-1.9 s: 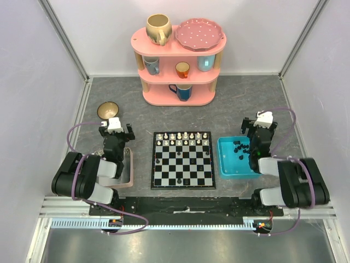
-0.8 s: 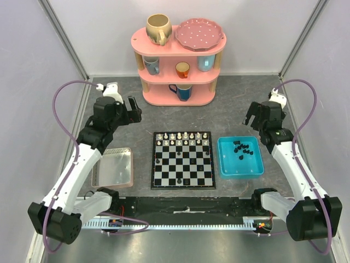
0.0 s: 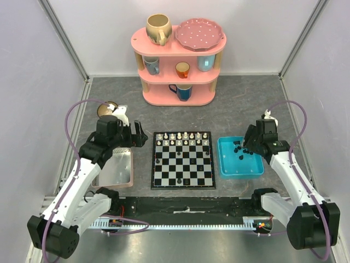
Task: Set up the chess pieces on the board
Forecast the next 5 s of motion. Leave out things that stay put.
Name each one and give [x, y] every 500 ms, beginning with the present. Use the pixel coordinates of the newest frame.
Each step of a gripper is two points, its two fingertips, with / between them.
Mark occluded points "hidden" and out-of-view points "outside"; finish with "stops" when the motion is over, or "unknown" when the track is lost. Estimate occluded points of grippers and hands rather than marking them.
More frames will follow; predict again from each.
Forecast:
black chess bishop: [241, 157] [241, 157] [241, 157] [241, 157] [241, 157] [235, 155] [228, 152] [220, 149] [205, 161] hidden hidden
robot's left gripper: [130, 137]/[147, 138] [133, 140]/[149, 141] [134, 142]/[150, 144] [135, 143]/[151, 144] [135, 143]/[151, 144] [135, 143]/[151, 144] [135, 144]/[151, 145] [136, 143]/[151, 145] stops
robot's right gripper: [241, 143]/[252, 149] [239, 149]/[247, 154] [239, 153]/[245, 156] [239, 154]/[244, 157] [240, 155]/[242, 157] [241, 155]/[242, 156] [244, 143]/[245, 143] [221, 146]/[222, 147] [201, 161]/[203, 161] [192, 171]/[194, 170] [188, 169]/[189, 169]

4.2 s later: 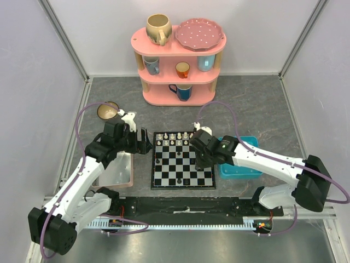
black chess bishop: [197, 167] hidden hidden hidden [194, 181] stops
robot's right gripper: [196, 166]/[198, 166] [190, 171]/[191, 171] [189, 171]/[191, 171] [194, 178]/[196, 178] [192, 181]/[194, 180] [192, 181]/[194, 180] [191, 181]/[197, 180] [194, 165]/[202, 164] [234, 142]/[243, 145] [235, 148]/[241, 150] [235, 147]/[239, 148]

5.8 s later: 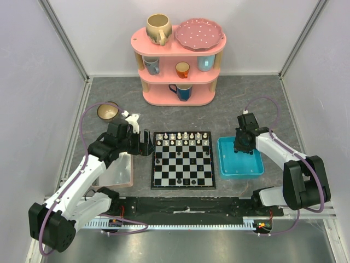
black chess knight: [236, 150] hidden hidden hidden hidden hidden hidden hidden hidden [201, 181] [201, 181]
robot's right gripper: [236, 149]/[237, 150] [230, 147]/[230, 147] [203, 170]/[203, 170] [201, 179]/[201, 179] [203, 181]/[203, 181] [201, 180]/[201, 180] [201, 180]/[201, 180] [200, 180]/[203, 180] [199, 180]/[203, 180] [203, 165]/[209, 165] [242, 146]/[247, 148]

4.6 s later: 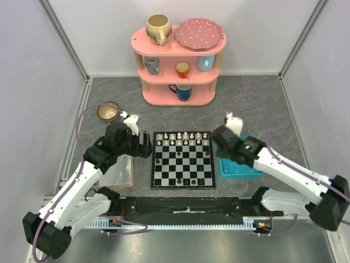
black chess pawn: hidden hidden [244, 151] [244, 151] [244, 151] [243, 151] [232, 150] hidden hidden [208, 174] [208, 174]
robot's right gripper: [217, 151]/[222, 152] [243, 150]/[248, 152] [244, 147]/[247, 149] [244, 148]/[246, 149] [243, 149]/[246, 150] [245, 149]/[246, 150] [229, 150]/[230, 150] [207, 168]/[208, 168] [204, 170]/[205, 170] [207, 172]/[208, 172] [206, 172]/[210, 172]

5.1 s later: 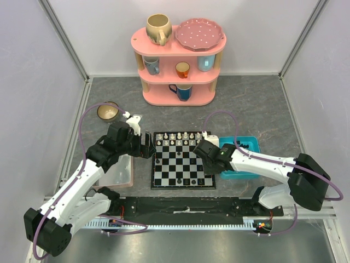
black chess rook: hidden hidden [207, 153] [207, 153] [207, 153] [208, 158] [211, 175] [211, 182] stops
robot's right gripper: [205, 172]/[210, 172] [204, 155]/[211, 155] [206, 149]/[212, 149] [205, 150]/[211, 150] [207, 150]/[209, 150] [208, 150]/[210, 150] [209, 172]/[210, 172] [209, 180]/[211, 180] [207, 179]/[209, 179] stops

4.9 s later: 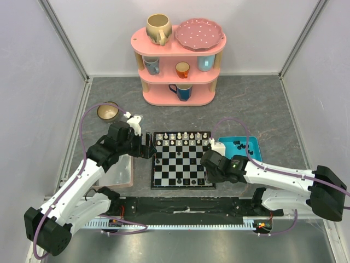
black chess pawn: [200, 168] hidden [200, 168] [200, 168] [200, 168] [201, 169] [201, 172] [201, 174] stops
robot's right gripper: [205, 179]/[211, 179] [196, 162]/[203, 162] [198, 162]/[204, 162] [199, 165]/[203, 164] [199, 167]/[203, 167] [200, 167]/[202, 167] [200, 171]/[201, 171] [200, 173]/[202, 173] [199, 174]/[203, 173] [196, 171]/[201, 170] [190, 162]/[196, 161]

